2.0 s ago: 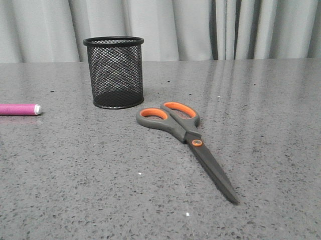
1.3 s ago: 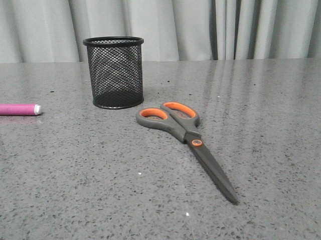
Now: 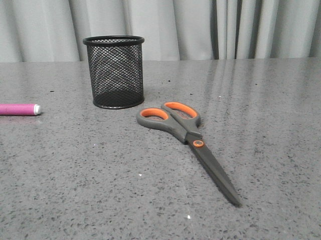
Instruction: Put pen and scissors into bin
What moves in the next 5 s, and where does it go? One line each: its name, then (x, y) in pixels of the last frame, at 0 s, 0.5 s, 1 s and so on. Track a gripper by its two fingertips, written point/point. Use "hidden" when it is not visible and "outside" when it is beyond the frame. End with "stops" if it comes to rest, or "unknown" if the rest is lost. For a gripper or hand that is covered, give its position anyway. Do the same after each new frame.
pink pen: (18, 109) (18, 109) (18, 109) (18, 109) (18, 109) (18, 109) (19, 110) (22, 110) (11, 5) hidden hidden
robot's left gripper: outside outside outside (0, 49)/(1, 53) outside (7, 111)/outside (25, 124)/(16, 136) (42, 130)/(39, 133) outside outside outside

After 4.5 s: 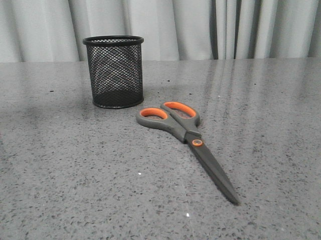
pink pen: hidden hidden (124, 27) (120, 43) (117, 59) (116, 62) stops
grey and orange scissors: (188, 137) (188, 137) (188, 137) (188, 137) (188, 137) (188, 137) (188, 137) (191, 136) (196, 134) (190, 83) (183, 9)
robot's left gripper: outside outside (149, 18)/(154, 17) outside outside stops
robot's right gripper: outside outside outside outside outside (184, 76)/(220, 75) (165, 133)/(206, 126) (163, 143)/(205, 136) (187, 147)/(204, 143) (183, 114)/(198, 110) outside

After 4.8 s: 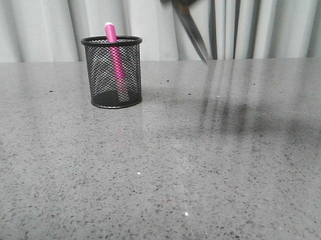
pink pen: (116, 62) (116, 62) (120, 61) stops
grey and orange scissors: (183, 9) hidden (109, 18) (111, 26) (106, 32) (101, 35) (102, 38) stops
robot's right gripper: outside outside outside (103, 24)/(114, 23) (94, 29)/(107, 30) (87, 34)/(107, 36) (84, 26)/(115, 29) outside outside stops

